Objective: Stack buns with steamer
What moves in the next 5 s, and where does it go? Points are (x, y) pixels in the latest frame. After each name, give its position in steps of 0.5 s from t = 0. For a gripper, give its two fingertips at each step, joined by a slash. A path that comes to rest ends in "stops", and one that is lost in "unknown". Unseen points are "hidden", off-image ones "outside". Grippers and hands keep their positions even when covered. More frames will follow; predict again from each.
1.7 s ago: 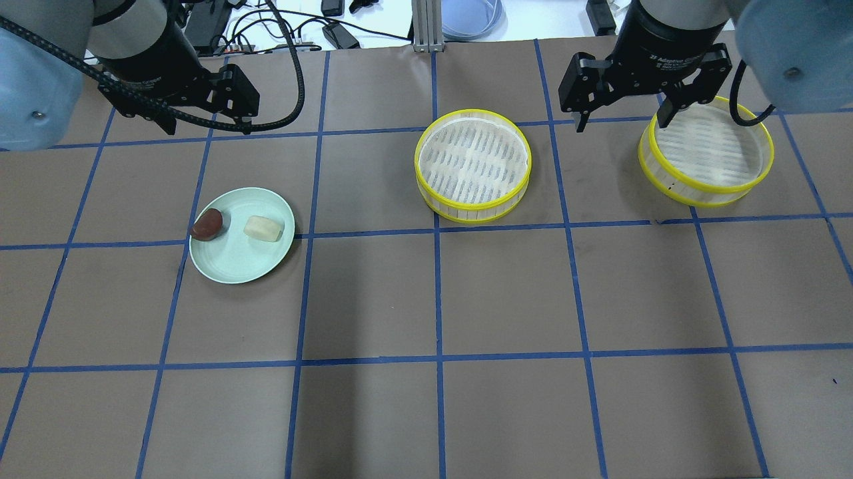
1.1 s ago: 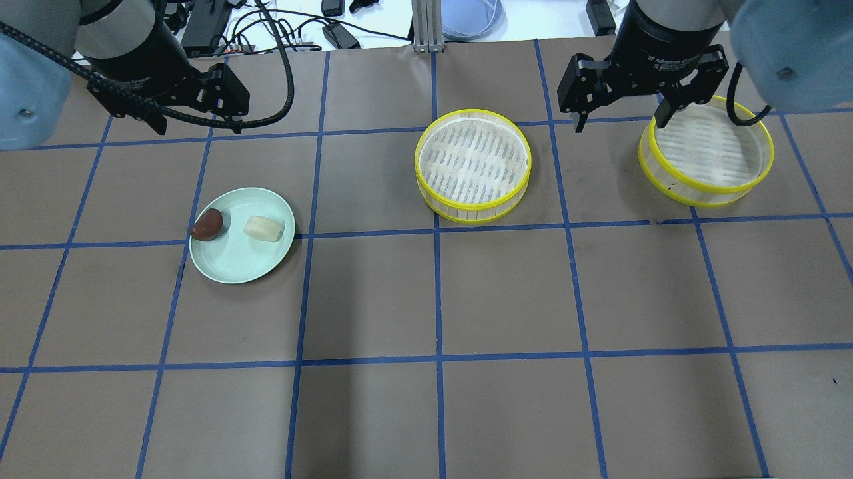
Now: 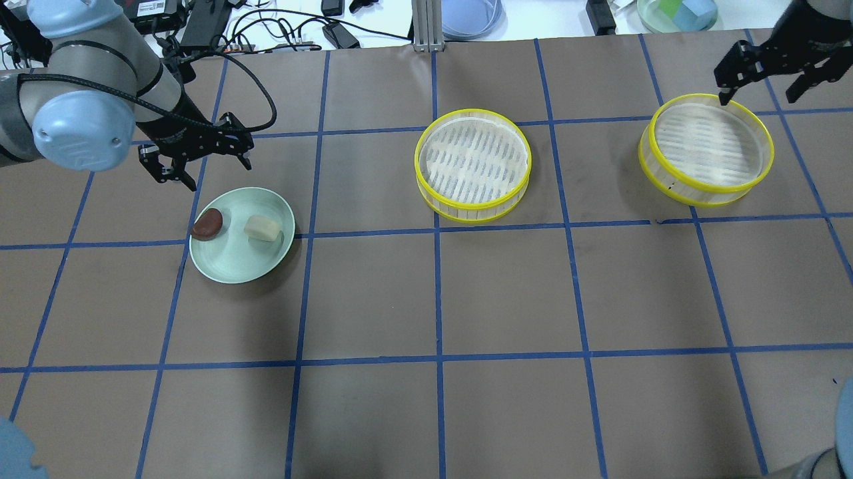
white bun: (264, 229) (263, 227) (263, 225) (263, 212) (299, 166) (386, 134) (436, 145) (445, 168) (444, 170) (444, 172) hidden
yellow-rimmed steamer basket: (706, 150) (706, 150) (706, 150) (706, 150) (707, 150) (709, 150) (714, 142) (698, 125) (633, 114) (544, 112) (474, 127)
robot's left gripper: (198, 185)/(248, 166) (228, 222)/(272, 201) (246, 231)/(272, 219) (254, 210)/(260, 207) (285, 157)/(290, 154) (384, 130)/(386, 127) (438, 146)/(440, 143) (435, 170)/(450, 156) (399, 137)/(434, 102) (284, 120)/(328, 97) (190, 157)/(240, 158)
robot's right gripper: (724, 100)/(787, 98) (762, 109)/(815, 108) (754, 131)/(800, 130) (750, 142)/(789, 142) (754, 147)/(779, 146) (763, 147)/(769, 147) (772, 139)/(776, 139) (773, 116)/(777, 115) (720, 98)/(725, 97) (602, 102)/(607, 102) (534, 130)/(539, 130)

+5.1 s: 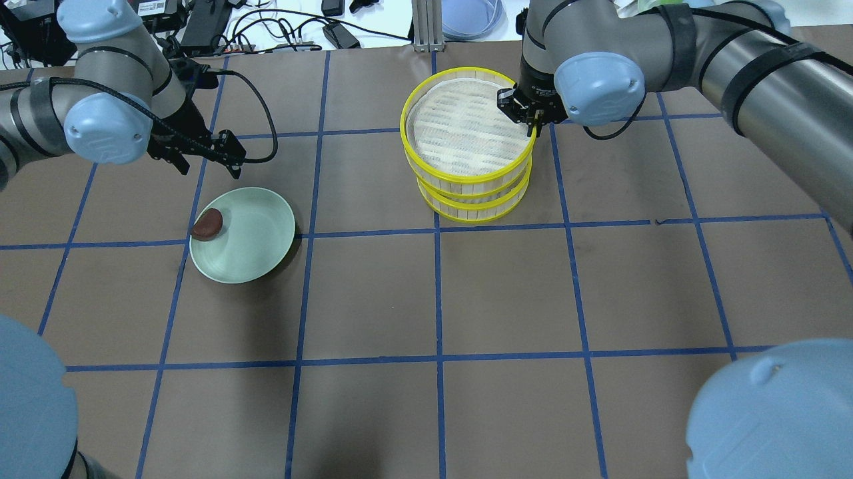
brown bun: (207, 225) (207, 225) (206, 225) (204, 226) (196, 218) (189, 196) (224, 163) (305, 121) (378, 111) (427, 124) (443, 121)
robot's left gripper: (190, 170)/(238, 174) (181, 195)/(219, 212) (194, 209)/(229, 227) (202, 223)/(219, 231) (200, 217)/(206, 219) (188, 190)/(191, 191) (210, 157)/(215, 157) (295, 114)/(300, 112) (379, 98)/(383, 94) (423, 119)/(426, 116) (428, 136)/(442, 119)
robot's right gripper: (532, 132)/(537, 132) (536, 142)/(540, 142) (534, 152)/(538, 152) (534, 149)/(538, 149) (533, 150)/(537, 150) (530, 146)/(540, 148) (521, 121)/(567, 127) (546, 101)/(611, 109) (559, 107)/(633, 114) (561, 110)/(635, 114) (561, 121)/(635, 120)

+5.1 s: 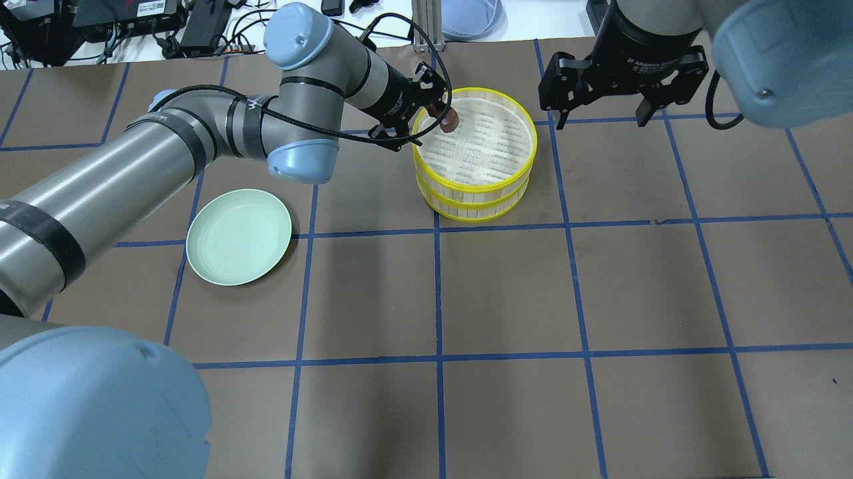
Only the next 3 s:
robot's left gripper: (422, 139)/(446, 109) (417, 137)/(448, 96) (365, 125)/(402, 91) (234, 130)/(285, 116) (162, 128)/(226, 122) (142, 136)/(212, 129) (165, 102)/(231, 99)

